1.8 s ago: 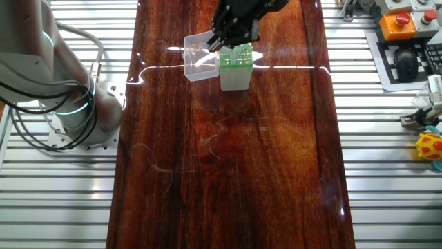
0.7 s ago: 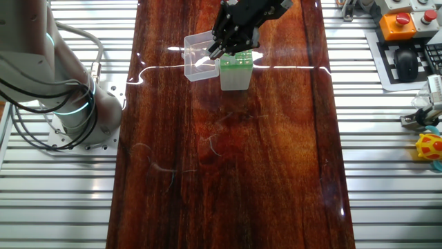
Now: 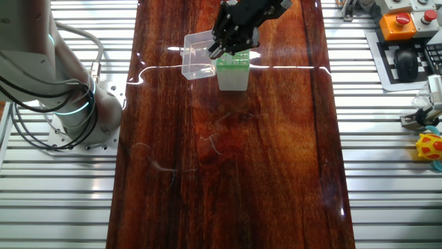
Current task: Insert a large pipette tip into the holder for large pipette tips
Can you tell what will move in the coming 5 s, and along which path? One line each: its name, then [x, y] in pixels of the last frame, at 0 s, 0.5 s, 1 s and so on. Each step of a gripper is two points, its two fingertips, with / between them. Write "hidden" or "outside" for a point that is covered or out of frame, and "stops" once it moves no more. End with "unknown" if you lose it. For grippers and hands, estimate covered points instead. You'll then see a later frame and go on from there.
gripper: [210, 54]/[211, 57] [208, 53]/[212, 59] [210, 55]/[214, 62] [210, 60]/[214, 66] [210, 58]/[216, 68] [210, 59]/[219, 72] [210, 62]/[217, 76] [211, 63]/[218, 76] [213, 65]/[216, 73] [213, 61]/[219, 76] [211, 60]/[217, 75]

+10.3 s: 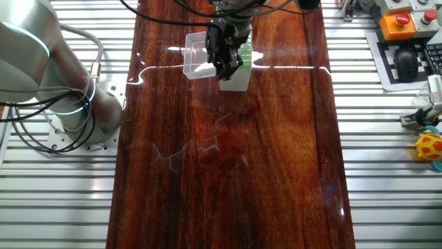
green pipette tip holder with clear hinged lid: [222, 60] [222, 60] [222, 60] [222, 60] [222, 60] [222, 60] [222, 60] [222, 60] [230, 59] stops
gripper: [212, 64]/[217, 77] [212, 64]/[218, 78] [213, 68]/[218, 82] [212, 66]/[217, 80] [211, 57]/[215, 71] [212, 65]/[215, 75] [213, 70]/[215, 77] [212, 68]/[215, 75] [213, 66]/[213, 68] stops

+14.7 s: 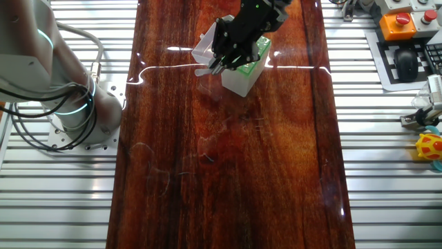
large translucent pipette tip: [208, 71] [210, 71] [209, 74] [210, 73] [210, 68] [209, 63] [209, 59] [209, 55] stops
gripper: [212, 70]/[214, 73] [213, 70]/[215, 73] [211, 74]/[213, 77] [212, 73]/[214, 76] [212, 70]/[214, 73] [211, 63]/[213, 66] [211, 62]/[213, 64] [211, 55]/[213, 57] stops

